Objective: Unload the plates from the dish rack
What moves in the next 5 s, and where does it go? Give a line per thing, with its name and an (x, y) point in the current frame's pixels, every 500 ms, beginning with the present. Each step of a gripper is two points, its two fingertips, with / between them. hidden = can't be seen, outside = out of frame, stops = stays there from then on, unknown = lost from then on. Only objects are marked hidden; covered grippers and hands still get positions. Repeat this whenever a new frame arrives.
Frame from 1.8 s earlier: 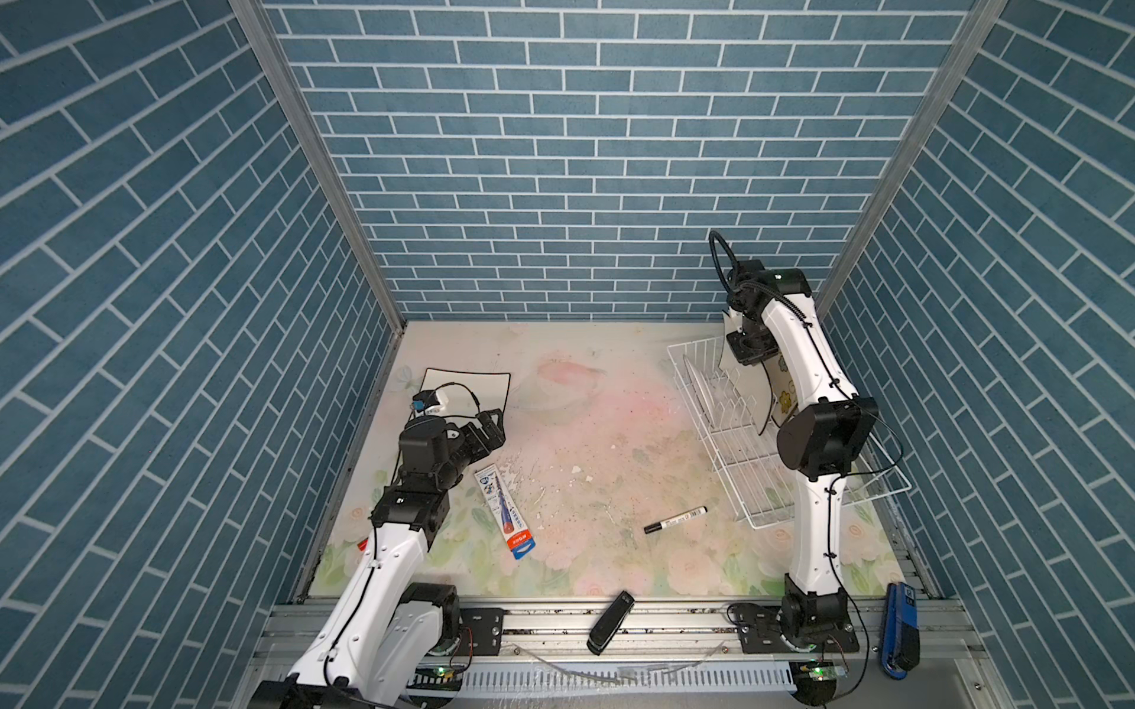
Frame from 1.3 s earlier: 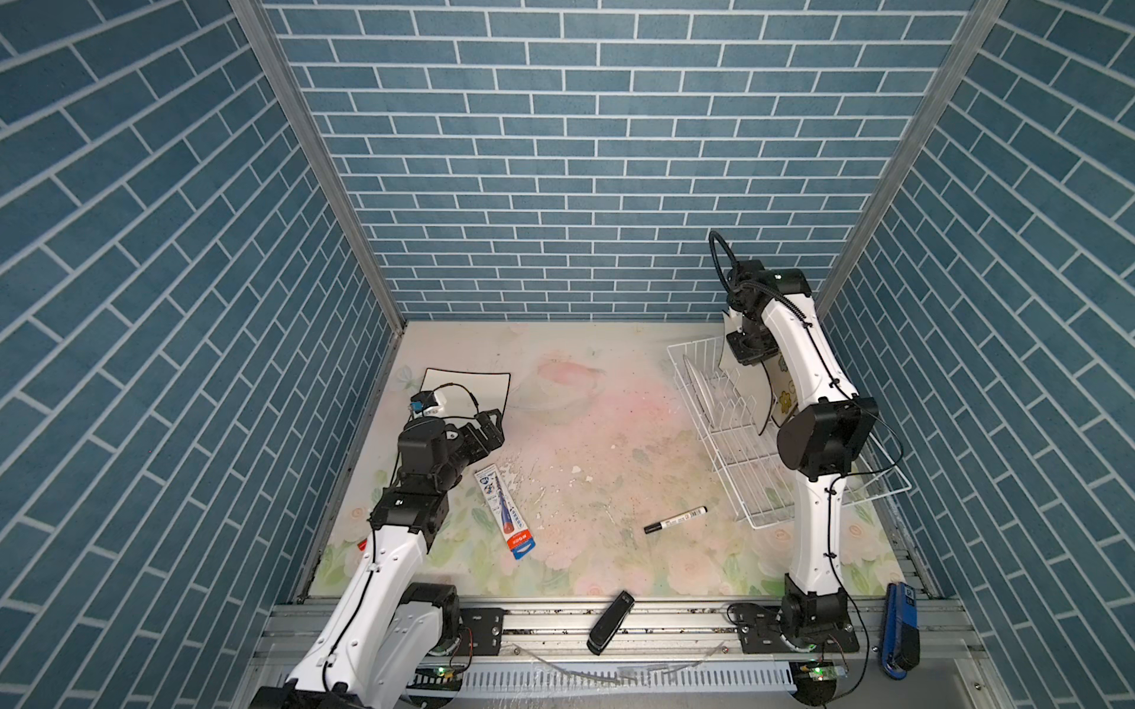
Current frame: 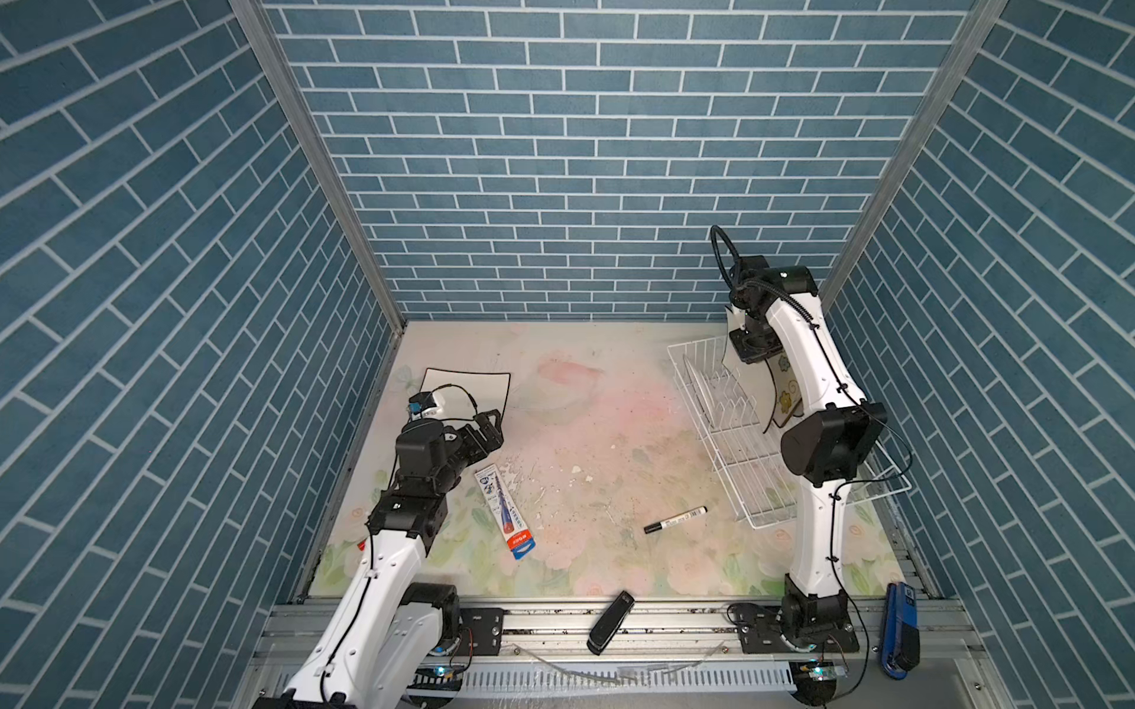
white square plate with black rim: (754, 370) (754, 366) (755, 359) (751, 348) (736, 342) (722, 337) (705, 333) (682, 340) (658, 348) (646, 344) (650, 327)
robot's left gripper: (462, 432)/(499, 413) (462, 432)/(499, 414) (462, 432)/(499, 414) (462, 432)/(499, 414) (462, 432)/(499, 414) (463, 432)/(499, 414) (463, 432)/(499, 414) (465, 429)/(501, 412) (469, 428)/(504, 409) (478, 417)/(508, 399) (489, 406)/(512, 386)
robot's right gripper: (756, 359)/(762, 357) (761, 355)/(767, 352) (762, 349)/(768, 346) (763, 339)/(770, 336) (748, 334)/(755, 331) (738, 334)/(745, 330) (718, 333)/(725, 330) (695, 343)/(702, 340) (674, 347)/(679, 346) (661, 354)/(667, 354) (664, 339)/(668, 341)

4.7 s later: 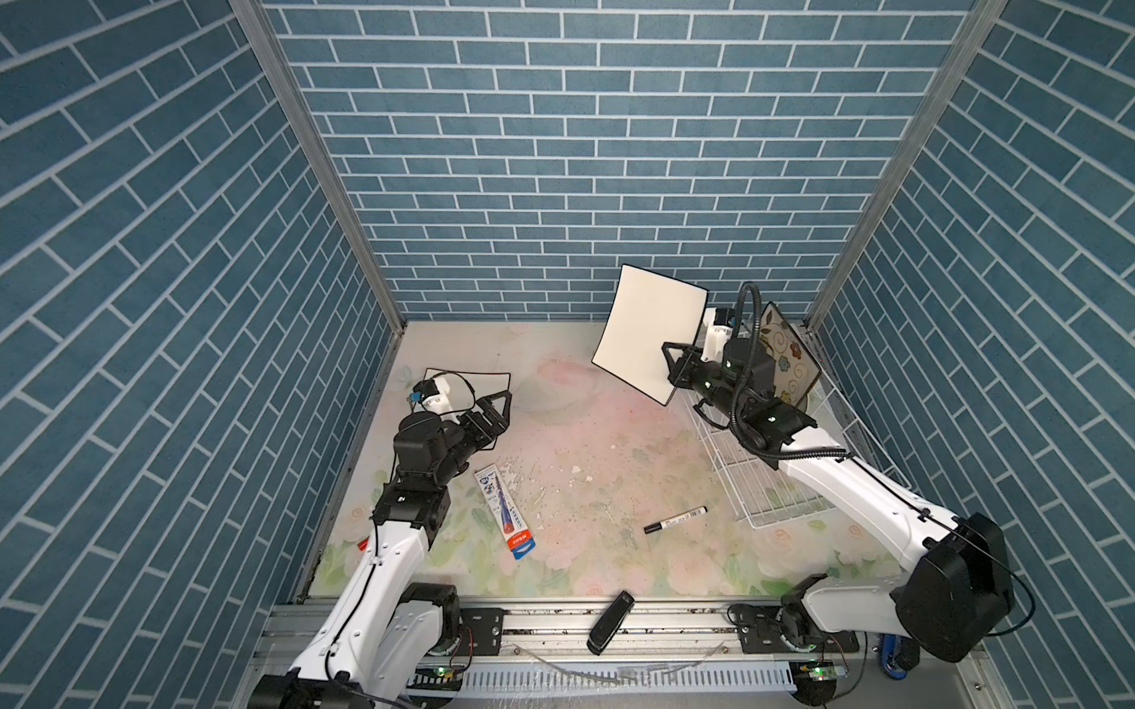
white square plate with black rim: (649, 333) (651, 322) (634, 322) (614, 330) (594, 341) (588, 343) (585, 339) (579, 333) (573, 328) stops
robot's left gripper: (482, 413)/(510, 394) (498, 403)/(516, 382) (510, 394)/(520, 375) (528, 388)/(537, 374) (539, 388)/(546, 376) (547, 388)/(550, 376) (547, 372)/(549, 364) (545, 366)/(546, 362) (544, 360)/(544, 358) stops
robot's right gripper: (664, 345)/(669, 346) (663, 339)/(666, 341) (644, 341)/(647, 343) (625, 350)/(628, 351) (605, 363)/(607, 364) (600, 364)/(602, 366) (595, 360)/(597, 361) (591, 354)/(592, 356) (584, 349)/(586, 351) stops

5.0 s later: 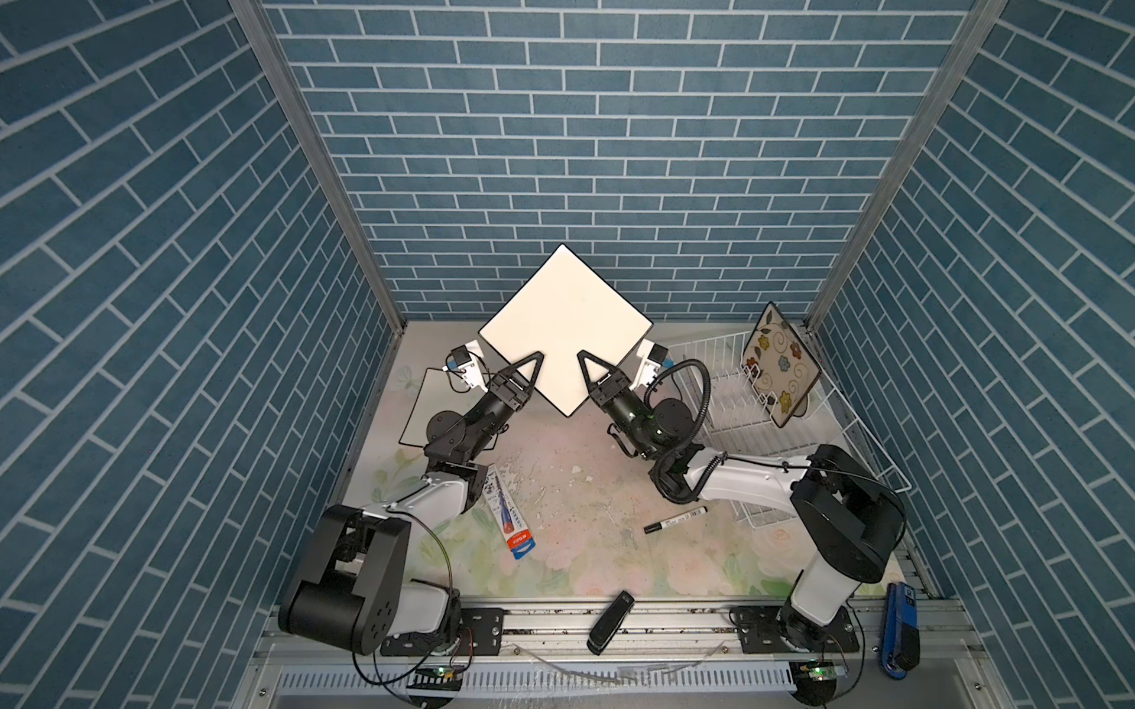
white square plate with black rim: (566, 330) (566, 330) (567, 332) (566, 335) (566, 339) (562, 333) (537, 330) (506, 344) (470, 367) (457, 380) (450, 389)
robot's left gripper: (541, 357)/(541, 355) (541, 357)/(541, 355) (541, 357)/(541, 356) (542, 360)/(542, 358) (541, 362)/(541, 360) (538, 359)/(538, 356) (521, 356)/(521, 354) (492, 372)/(492, 369) (457, 396)/(457, 392) (448, 408)/(448, 404) (438, 415)/(438, 411)
robot's right gripper: (580, 353)/(581, 354) (580, 353)/(581, 354) (580, 349)/(582, 354) (585, 343)/(587, 354) (600, 345)/(600, 360) (616, 352)/(616, 369) (628, 349)/(626, 366) (645, 350)/(644, 369) (656, 344)/(662, 366) (614, 359)/(629, 380) (590, 370)/(609, 389)

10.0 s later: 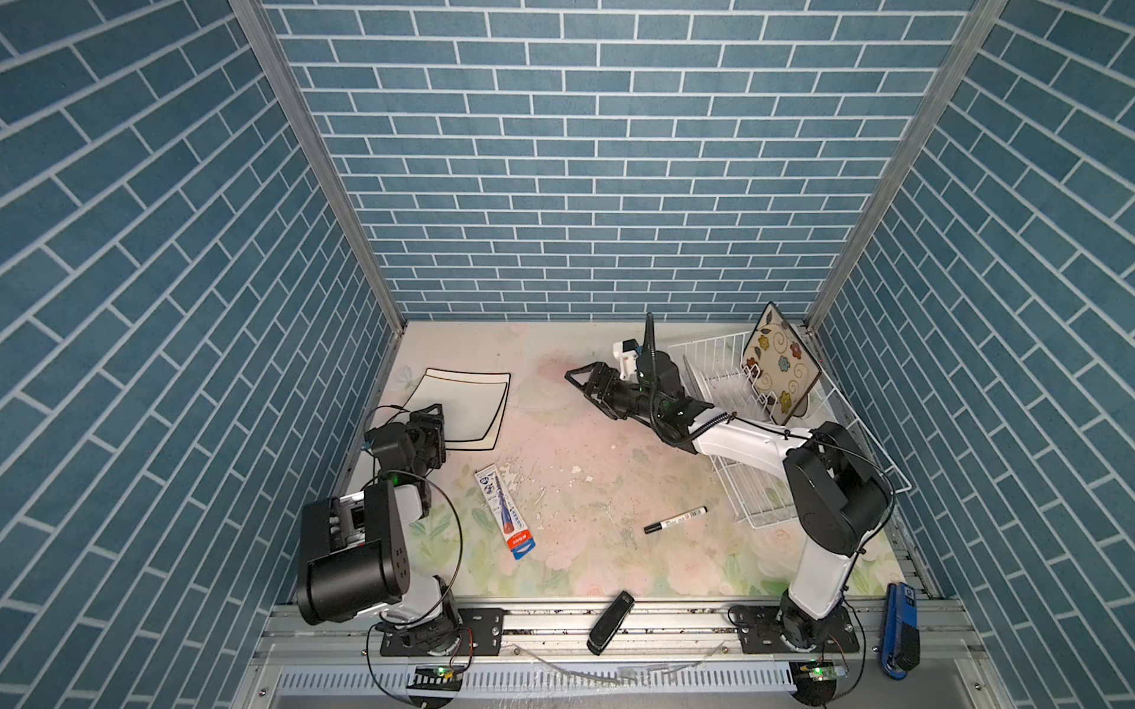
robot's left gripper: (441, 432)/(439, 405) (443, 438)/(444, 407) (442, 444)/(447, 407) (443, 449)/(450, 410) (443, 453)/(450, 413) (446, 454)/(456, 415) (449, 452)/(461, 413) (449, 450)/(461, 411) (445, 453)/(459, 413) (431, 452)/(451, 413) (435, 416)/(477, 395)
robot's right gripper: (566, 375)/(583, 393) (566, 374)/(583, 392) (566, 373)/(583, 391) (566, 371)/(583, 388) (568, 370)/(584, 387) (568, 370)/(585, 387) (569, 369)/(586, 386) (571, 370)/(587, 387) (576, 370)/(592, 388) (589, 374)/(608, 391) (653, 396)/(697, 399)

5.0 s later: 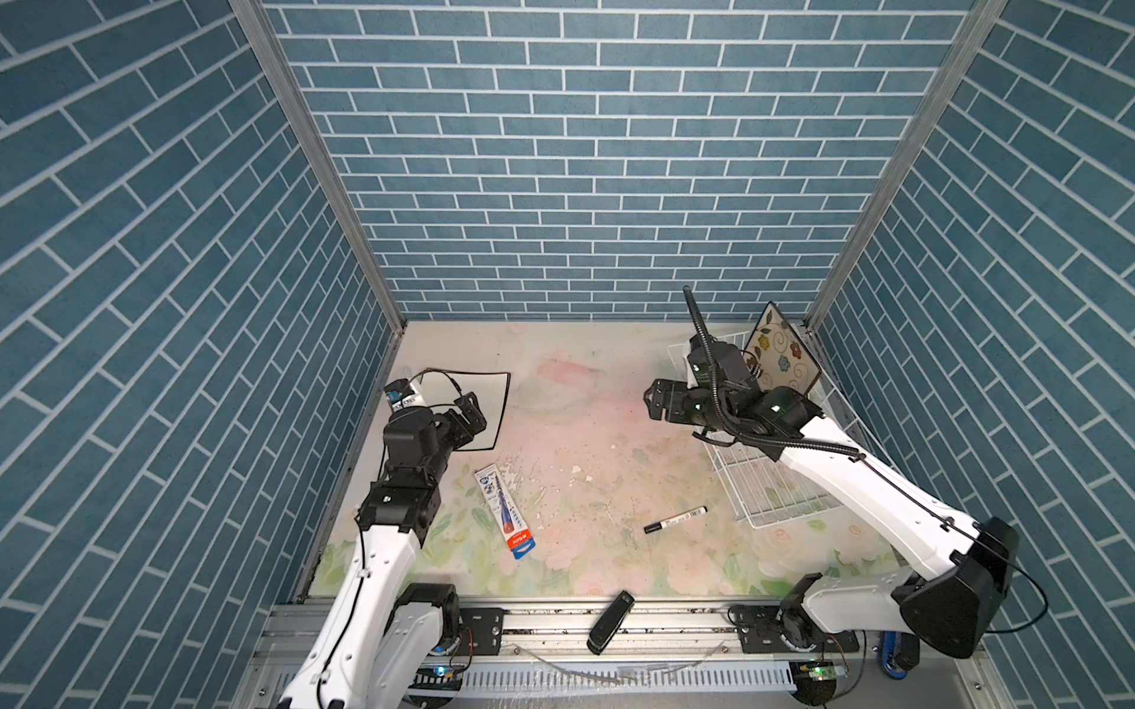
robot's left gripper: (433, 418)/(474, 396) (481, 401)/(526, 398) (510, 402)/(555, 406) (522, 404)/(565, 409) stops
robot's right gripper: (647, 396)/(688, 400) (755, 386)/(813, 377) (784, 368)/(833, 365) (786, 354)/(827, 356) (784, 361)/(806, 362) (783, 363)/(798, 364) (783, 364)/(797, 363) stops

